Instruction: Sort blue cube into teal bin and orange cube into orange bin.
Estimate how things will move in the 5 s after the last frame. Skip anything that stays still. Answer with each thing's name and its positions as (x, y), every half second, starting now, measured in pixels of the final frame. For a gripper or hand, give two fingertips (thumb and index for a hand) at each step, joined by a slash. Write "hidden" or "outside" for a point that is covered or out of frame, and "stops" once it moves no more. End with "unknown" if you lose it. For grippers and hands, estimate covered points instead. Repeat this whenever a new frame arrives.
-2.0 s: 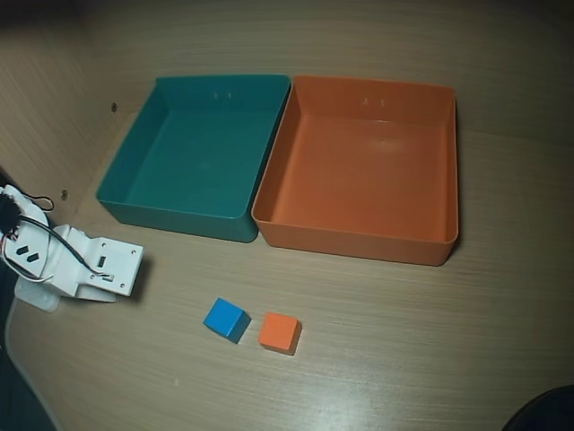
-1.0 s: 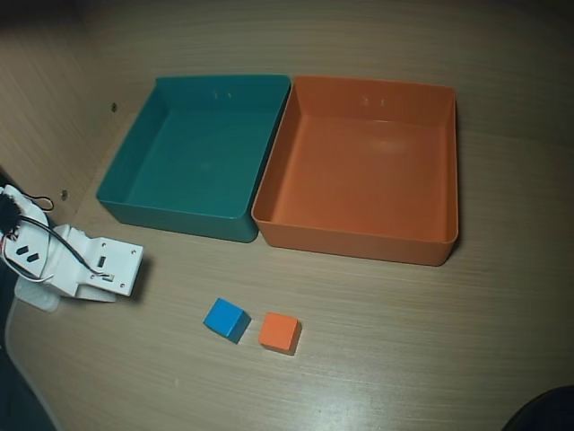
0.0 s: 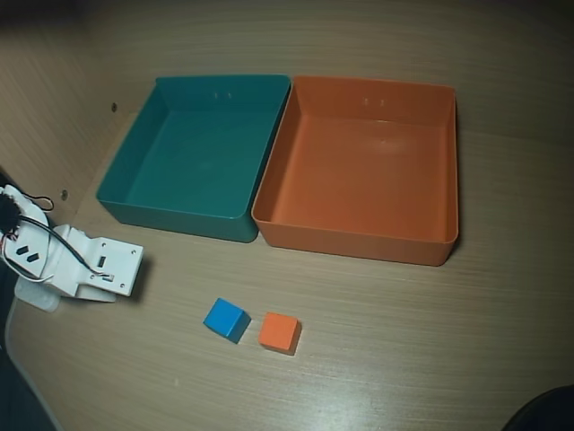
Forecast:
gripper: (113, 302)/(114, 301) (113, 302)/(114, 301) (113, 302)/(114, 301) (105, 294)/(115, 273) (124, 282)/(149, 232) (200, 312)/(222, 259) (234, 345)/(255, 293) (229, 356)/(252, 305) (228, 357)/(250, 308) (228, 358)/(241, 331) (228, 358)/(238, 337)

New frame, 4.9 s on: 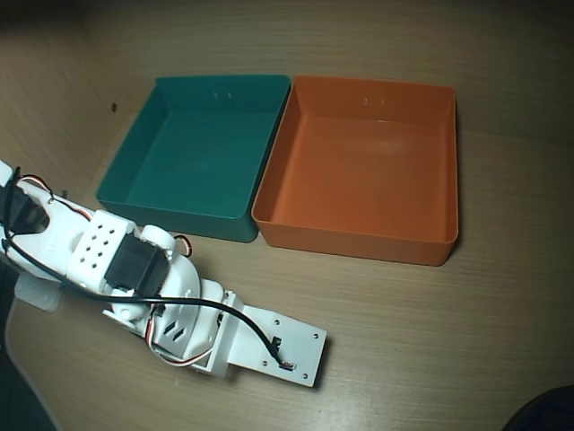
blue cube: hidden hidden (183, 120) (161, 141) (158, 159) (178, 167) (189, 172) stops
gripper: (228, 358)/(238, 337) (236, 333)/(247, 306) (227, 150)/(228, 129) (172, 153)/(168, 139) (171, 171)/(164, 158) (185, 165)/(177, 149) (187, 162)/(172, 135) (200, 146)/(193, 109) (212, 258)/(237, 190) (278, 324)/(299, 260) (294, 378)/(317, 321)

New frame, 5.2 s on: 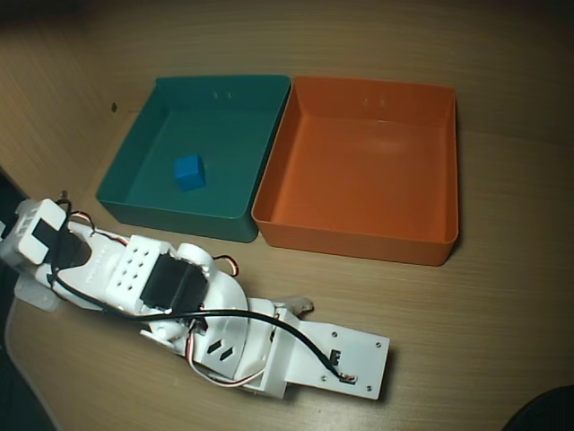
orange cube: hidden hidden hidden hidden hidden hidden hidden (276, 141) (308, 153) (335, 167) (353, 176)
gripper: (295, 382)/(316, 328) (294, 381)/(315, 328) (297, 368)/(315, 315) (295, 371)/(307, 338) (278, 366)/(286, 344) (273, 354)/(285, 325) (289, 216)/(292, 188) (318, 159)/(316, 136) (331, 163)/(326, 144) (377, 171)/(371, 153) (380, 170)/(363, 126)

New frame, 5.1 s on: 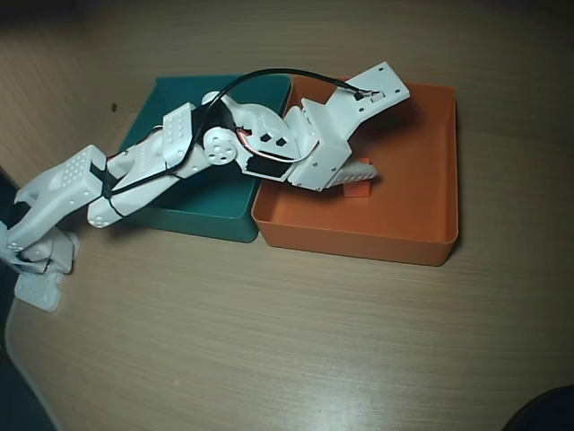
orange cube: (356, 178) (356, 178) (356, 178) (356, 178) (356, 178) (356, 178) (356, 178) (356, 178) (356, 178) (356, 178) (291, 244)
human hand: outside outside outside outside outside outside outside outside outside (289, 261)/(287, 242) (261, 286)/(258, 268)
gripper: (380, 170)/(362, 123) (384, 173)/(375, 146) (381, 170)/(381, 169) (378, 142)/(378, 141) (281, 165)/(282, 164) (148, 286)/(149, 285) (129, 308)/(130, 307) (119, 309)/(119, 308) (112, 308)/(113, 307) stops

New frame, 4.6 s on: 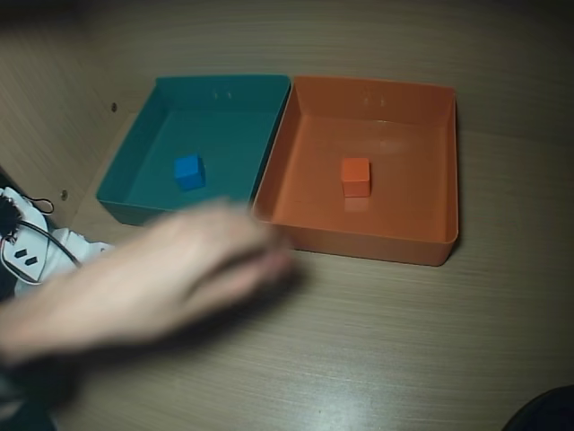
orange cube: (356, 178) (275, 261) (210, 329) (211, 338) (211, 338) (211, 338) (211, 338) (211, 338) hidden hidden hidden
human hand: (289, 261)/(287, 242) (254, 293)/(251, 274) (227, 329)/(220, 306) (233, 374)/(212, 336) outside outside outside outside outside outside outside
gripper: (112, 307)/(112, 306) (112, 306)/(113, 305) (112, 306)/(113, 305) (112, 306)/(113, 305) (112, 306)/(113, 305) (108, 299)/(108, 298) (103, 288)/(109, 276) (177, 317)/(195, 276) (193, 348)/(213, 307) (208, 358)/(227, 320) (216, 369)/(234, 333)

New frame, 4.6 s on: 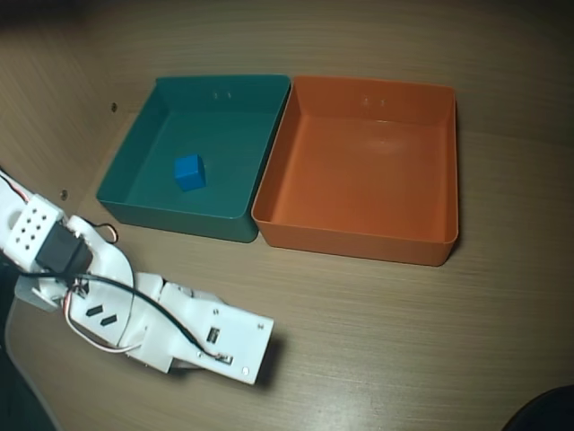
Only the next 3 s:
orange cube: hidden hidden hidden hidden hidden (304, 154) (335, 137)
gripper: (213, 364)/(232, 326) (216, 369)/(234, 332) (216, 370)/(226, 349) (228, 371)/(240, 347) (283, 271)/(292, 241) (330, 166)/(331, 141) (362, 153)/(358, 132)

